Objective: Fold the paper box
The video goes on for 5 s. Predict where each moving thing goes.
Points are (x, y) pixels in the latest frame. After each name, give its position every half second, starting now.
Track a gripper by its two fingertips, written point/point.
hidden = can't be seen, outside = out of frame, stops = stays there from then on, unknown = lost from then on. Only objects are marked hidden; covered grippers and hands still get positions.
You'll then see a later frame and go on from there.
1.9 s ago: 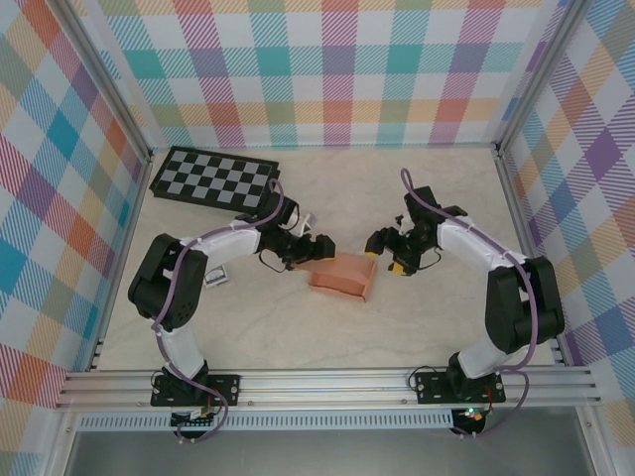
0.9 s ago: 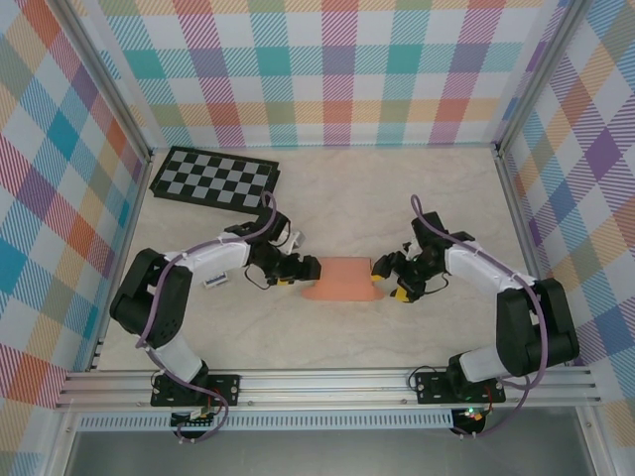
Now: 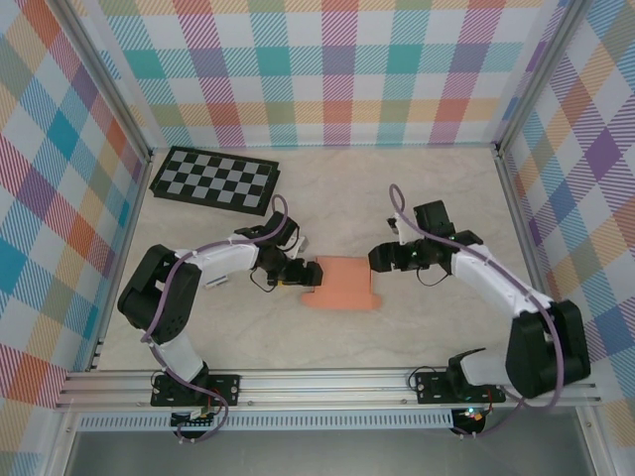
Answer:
salmon pink paper box: (342, 284) (342, 284) (340, 282) (341, 280) (342, 279) (343, 279) (343, 279) (342, 277) (340, 274) (330, 267) (328, 266)
robot's left gripper: (292, 283)/(317, 284) (291, 282)/(317, 283) (290, 281)/(316, 282) (290, 281)/(316, 282) (289, 280)/(316, 281) (291, 238)/(318, 249) (303, 246)/(325, 263) (302, 258)/(324, 274) (303, 248)/(326, 268) (298, 244)/(324, 259) (288, 243)/(318, 252)
robot's right gripper: (369, 262)/(389, 260) (368, 279)/(379, 255) (365, 282)/(374, 256) (353, 310)/(347, 278) (351, 306)/(345, 275) (365, 245)/(388, 218) (373, 269)/(393, 292) (366, 269)/(379, 292) (359, 257)/(371, 279) (346, 235)/(357, 257) (347, 242)/(360, 264)

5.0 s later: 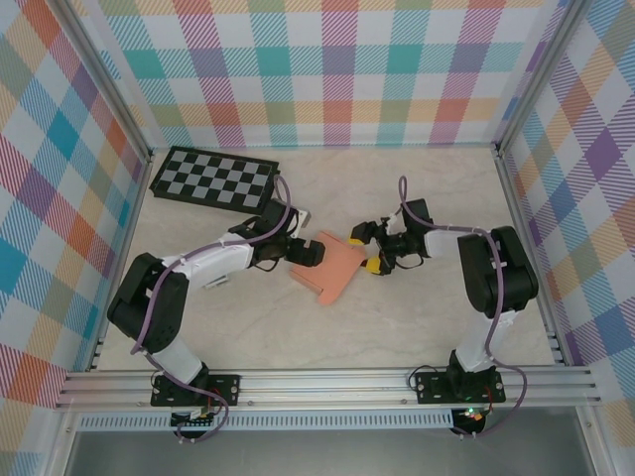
salmon pink paper box: (328, 266) (324, 263) (309, 256) (293, 250) (278, 243) (276, 242) (278, 243) (278, 243) (278, 243) (292, 247) (312, 252)
robot's left gripper: (288, 243)/(318, 252) (285, 247)/(314, 251) (254, 236)/(283, 230) (232, 236)/(259, 225) (225, 234)/(250, 218) (233, 231)/(256, 215) (250, 221)/(279, 216) (256, 235)/(291, 240) (264, 238)/(289, 244) (283, 240)/(300, 248) (314, 246)/(323, 258)
robot's right gripper: (347, 242)/(360, 264) (327, 248)/(341, 267) (306, 225)/(320, 244) (285, 212)/(301, 230) (265, 222)/(284, 238) (287, 206)/(308, 216) (326, 194)/(348, 198) (334, 205)/(356, 210) (336, 204)/(359, 208) (346, 202)/(368, 209) (367, 208)/(390, 213)

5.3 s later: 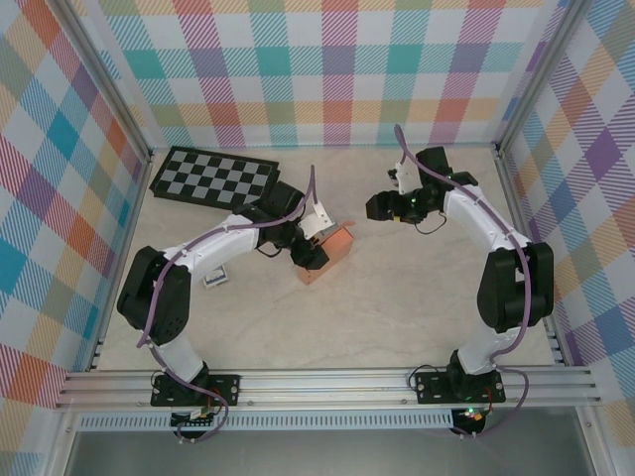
salmon pink paper box: (324, 255) (323, 254) (323, 254) (323, 254) (322, 253) (321, 249) (342, 254) (349, 249) stops
robot's left gripper: (319, 245)/(328, 260) (313, 237)/(325, 257) (276, 239)/(300, 256) (268, 257)/(289, 267) (281, 258)/(293, 265) (283, 253)/(294, 260) (280, 224)/(293, 230) (299, 230)/(305, 233) (304, 221)/(313, 226) (318, 222)/(324, 231) (323, 232)/(323, 232)
robot's right gripper: (367, 215)/(388, 216) (364, 218)/(383, 209) (346, 227)/(354, 214) (346, 227)/(351, 217) (344, 226)/(346, 222) (350, 230)/(350, 229) (371, 233)/(371, 232) (380, 231)/(380, 231) stops

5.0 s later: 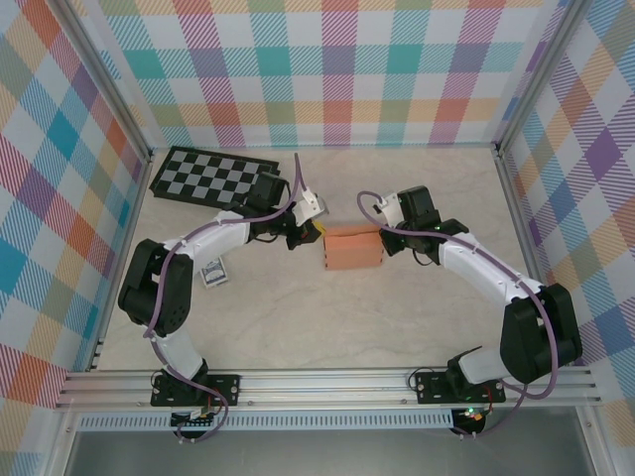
robot's left gripper: (323, 232)/(323, 232) (329, 228)/(329, 228) (334, 225)/(334, 225) (331, 223)/(331, 223) (329, 228)/(329, 228) (328, 230)/(328, 230) (328, 229)/(328, 229) (326, 241)/(326, 241) (327, 236)/(327, 236) (332, 232)/(332, 232) (324, 230)/(324, 230)
robot's right gripper: (384, 232)/(385, 232) (386, 234)/(386, 234) (388, 235)/(389, 235) (386, 233)/(386, 233) (384, 232)/(384, 232) (383, 235)/(387, 236) (380, 241)/(388, 242) (386, 243)/(403, 246) (392, 206)/(411, 215) (384, 200)/(403, 203) (383, 216)/(396, 210)

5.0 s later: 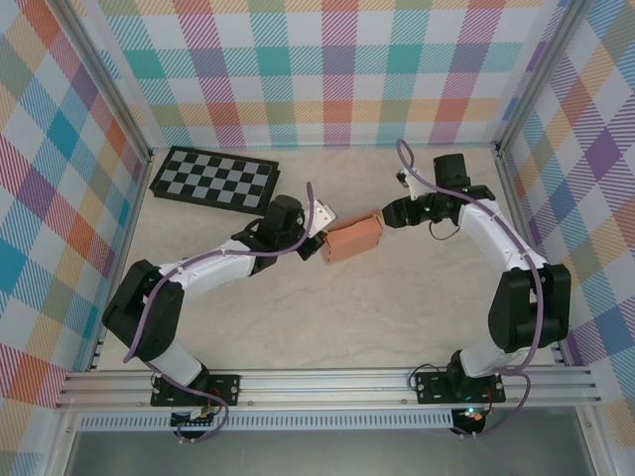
robot's left gripper: (325, 230)/(325, 230) (326, 230)/(326, 230) (325, 230)/(325, 230) (323, 227)/(323, 227) (320, 219)/(320, 219) (317, 218)/(317, 218) (315, 219)/(315, 219) (316, 219)/(316, 219) (315, 223)/(315, 223) (315, 219)/(315, 219) (315, 212)/(315, 212)
robot's right gripper: (383, 215)/(397, 210) (383, 223)/(393, 218) (384, 224)/(390, 220) (381, 222)/(382, 222) (378, 222)/(378, 222) (373, 219)/(373, 219) stops

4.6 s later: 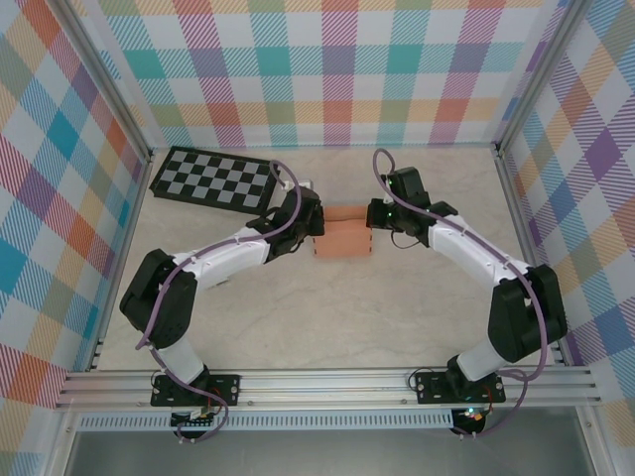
salmon pink paper box: (343, 232) (342, 238) (341, 243) (342, 240) (344, 237) (343, 237) (343, 238) (345, 239) (345, 241) (345, 243) (346, 248)
robot's left gripper: (315, 215)/(315, 215) (316, 212)/(316, 212) (315, 222)/(315, 222) (315, 222)/(315, 222) (316, 217)/(316, 217) (317, 217)/(317, 217) (317, 217)/(317, 217) (315, 217)/(320, 218) (308, 215)/(328, 229) (308, 221)/(315, 244) (322, 226)/(325, 243)
robot's right gripper: (369, 213)/(369, 213) (370, 219)/(370, 219) (370, 225)/(370, 225) (365, 229)/(373, 230) (369, 220)/(387, 213) (367, 245)/(375, 215) (365, 241)/(367, 212) (361, 236)/(361, 217) (360, 234)/(360, 216) (359, 236)/(359, 218) (360, 239)/(360, 222)

